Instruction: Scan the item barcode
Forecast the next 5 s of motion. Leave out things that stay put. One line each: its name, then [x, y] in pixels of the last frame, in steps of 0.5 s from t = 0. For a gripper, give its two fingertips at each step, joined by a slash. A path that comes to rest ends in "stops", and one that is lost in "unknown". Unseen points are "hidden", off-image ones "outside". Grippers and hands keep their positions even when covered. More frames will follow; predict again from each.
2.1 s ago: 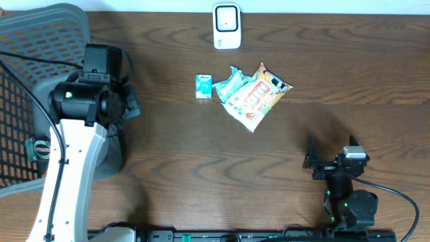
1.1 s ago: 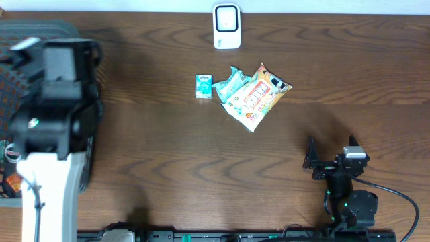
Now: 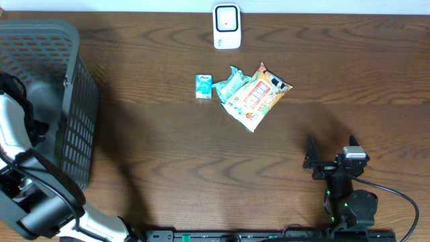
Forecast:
orange tissue pack: hidden hidden hidden hidden [28, 27] [183, 36] hidden hidden [206, 104] stops
robot's left gripper: [11, 169]/[33, 143] [18, 184]/[36, 161] [23, 182]/[36, 168] [17, 159]/[18, 158] [48, 34]/[49, 33] [191, 44]/[192, 43] [206, 87]/[208, 87] [206, 101]/[207, 101] [217, 95]/[226, 92] [175, 56]/[192, 54] [4, 66]/[35, 49]

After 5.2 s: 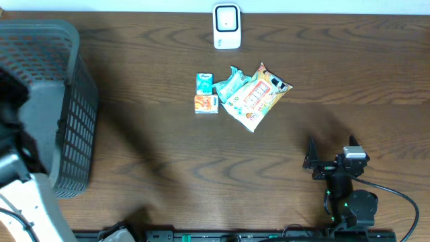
dark green box with round label: hidden [13, 153] hidden hidden hidden hidden hidden hidden [22, 150] [27, 149] [29, 149]
robot's left gripper: outside outside/[9, 124] outside/[12, 140] outside/[20, 148] outside/[19, 151] outside/[19, 145] outside/[16, 147] [0, 151]/[16, 149] [8, 149]/[10, 149] [19, 144]/[20, 144] [15, 141]/[45, 131]

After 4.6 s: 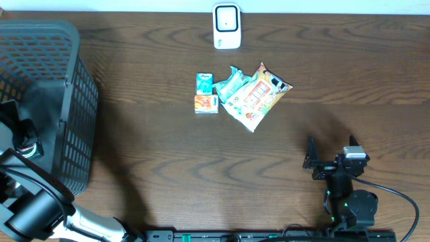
dark green box with round label: [28, 149] [29, 149] [32, 148] hidden hidden hidden hidden hidden hidden [182, 93] [182, 93]
robot's left gripper: [18, 142]/[29, 139] [10, 144]/[42, 132] [17, 152]/[46, 139] [22, 149]/[40, 139] outside/[6, 88] [35, 24]/[59, 19] [159, 46]/[178, 46] [164, 83]/[182, 83] [167, 81]/[194, 82] [152, 82]/[185, 83] [144, 105]/[179, 106]

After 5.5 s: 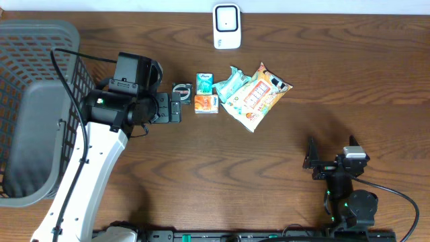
robot's right gripper: [312, 137]/[349, 136] [312, 137]/[349, 136] [312, 137]/[349, 136] [312, 137]/[349, 136] [312, 137]/[349, 136] [306, 140]/[333, 126] [342, 143]/[382, 117] [289, 70]/[320, 54] [271, 81]/[293, 81] [268, 91]/[288, 100] [267, 95]/[289, 110]

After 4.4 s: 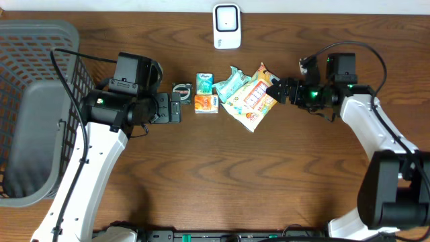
yellow and white snack bag: [257, 97] [257, 97] [257, 97] [255, 95] [271, 90] [295, 91] [296, 106] [271, 109] [286, 110] stops
robot's right gripper: [268, 91]/[288, 98] [271, 93]/[293, 108] [259, 97]/[279, 112] [248, 99]/[255, 104] [273, 90]/[273, 90] [309, 95]/[309, 95] [296, 102]/[296, 102] [254, 100]/[260, 99] [243, 102]/[258, 99] [256, 112]/[281, 105] [280, 111]/[281, 111]

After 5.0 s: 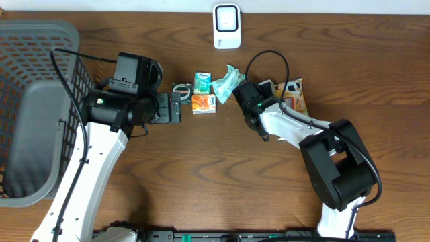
yellow and white snack bag: [288, 110] [271, 101] [252, 97] [267, 114] [267, 118] [264, 118] [263, 95] [259, 51] [250, 40] [253, 45] [256, 50]
robot's right gripper: [280, 111]/[281, 111] [260, 102]/[260, 102] [246, 96]/[246, 96] [269, 105]/[278, 110] [278, 96]/[297, 101] [263, 108]/[270, 109] [259, 94]/[259, 94] [260, 28]/[260, 28] [252, 25]/[252, 25] [253, 29]/[253, 29] [253, 30]/[253, 30]

